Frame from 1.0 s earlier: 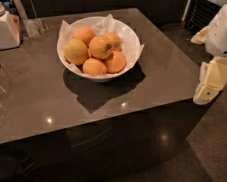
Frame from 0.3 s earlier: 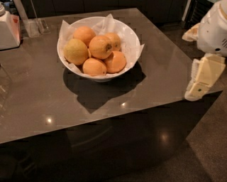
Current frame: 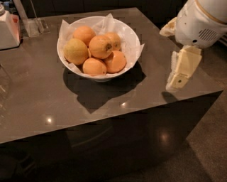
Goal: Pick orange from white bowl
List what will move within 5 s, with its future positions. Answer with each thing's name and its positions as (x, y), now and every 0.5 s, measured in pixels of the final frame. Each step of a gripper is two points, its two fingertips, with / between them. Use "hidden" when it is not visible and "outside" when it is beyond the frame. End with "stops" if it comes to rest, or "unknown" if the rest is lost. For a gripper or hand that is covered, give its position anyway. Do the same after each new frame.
robot gripper: (169, 90)/(161, 33) (149, 81)/(136, 27) (141, 75)/(125, 24) (138, 71)/(122, 21) (132, 66)/(114, 21) (124, 65)/(106, 25) (120, 65)/(103, 29) (117, 65)/(101, 32) (112, 64)/(97, 33) (106, 62)/(96, 36) (103, 59)/(97, 38)

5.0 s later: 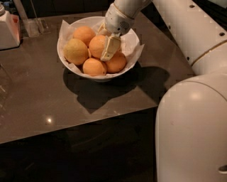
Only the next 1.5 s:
orange with a dark navel: (101, 47) (100, 46) (102, 43) (103, 41)
robot gripper: (103, 59)/(97, 38) (102, 59)/(97, 36) (103, 57)/(97, 32) (105, 57)/(98, 28)

